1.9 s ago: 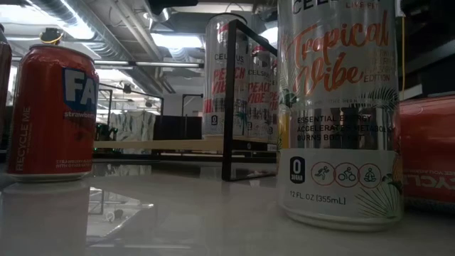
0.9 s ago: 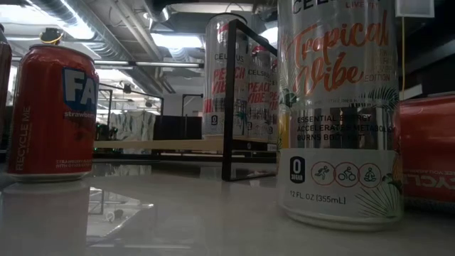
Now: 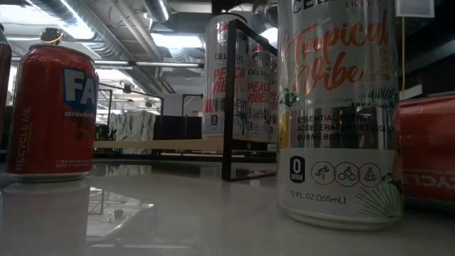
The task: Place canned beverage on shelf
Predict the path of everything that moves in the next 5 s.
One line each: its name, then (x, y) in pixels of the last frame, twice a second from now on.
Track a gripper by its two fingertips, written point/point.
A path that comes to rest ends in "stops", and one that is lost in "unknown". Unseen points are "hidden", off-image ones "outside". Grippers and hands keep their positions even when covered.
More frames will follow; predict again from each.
slim silver and yellow can: hidden (282, 4) (271, 5) (260, 5) (256, 3) (256, 4) (257, 5) (259, 1) hidden hidden (179, 26)
robot's left gripper: outside outside outside outside outside outside outside outside outside outside (190, 30)/(194, 15)

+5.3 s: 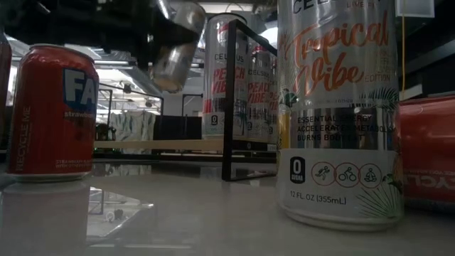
slim silver and yellow can: (178, 47) (191, 76) (193, 95) stops
robot's left gripper: (192, 51)/(196, 39) (201, 77)/(208, 68) (203, 95)/(211, 88) (205, 98)/(213, 93) stops

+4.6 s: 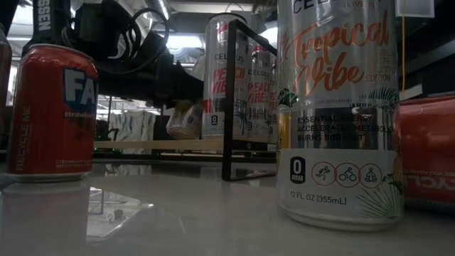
robot's left gripper: (204, 97)/(214, 91) (205, 97)/(214, 91) (205, 96)/(213, 91) (204, 93)/(211, 88) (199, 87)/(208, 82) (201, 91)/(211, 88) (202, 102)/(212, 99) (202, 104)/(213, 101) (203, 103)/(214, 101) (204, 104)/(214, 99) (204, 93)/(214, 86)

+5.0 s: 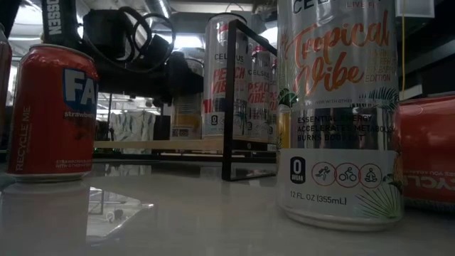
robot's left gripper: (204, 93)/(214, 86) (201, 75)/(211, 65) (195, 44)/(203, 28) (229, 16)/outside (226, 19)/(234, 2) (185, 37)/(192, 22) (182, 49)/(193, 38) (190, 61)/(203, 51) (189, 68)/(203, 58) (186, 72)/(201, 63) (190, 70)/(200, 63)
robot's right gripper: outside outside outside outside outside outside outside/(302, 1) stops

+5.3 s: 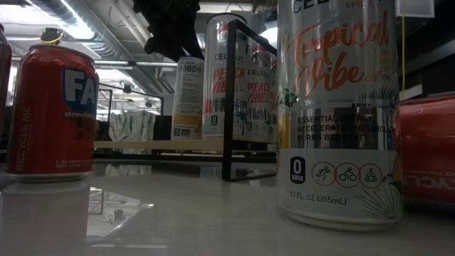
robot's left gripper: (191, 70)/(200, 62) (191, 67)/(200, 60) (191, 68)/(200, 61) (192, 69)/(200, 62) (192, 68)/(200, 62) (191, 71)/(202, 61) (201, 63)/(214, 49) (200, 62)/(213, 49) (194, 69)/(207, 61) (187, 76)/(200, 68) (189, 75)/(199, 69)

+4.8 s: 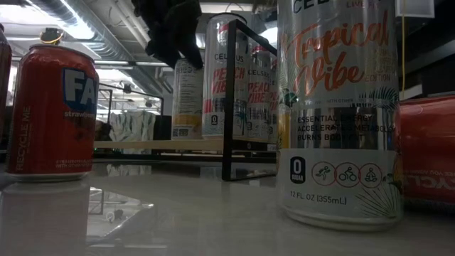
slim silver and yellow can: (188, 99) (189, 98) (185, 93) (193, 87) (198, 86) (197, 89) (196, 94) stops
robot's left gripper: (188, 75)/(200, 68) (191, 74)/(199, 68) (194, 65)/(193, 54) (203, 56)/(196, 46) (206, 54)/(199, 45) (205, 58)/(201, 51) (206, 57)/(201, 48) (209, 52)/(206, 44) (208, 29)/(208, 15) (205, 23)/(210, 4) (199, 34)/(214, 18)

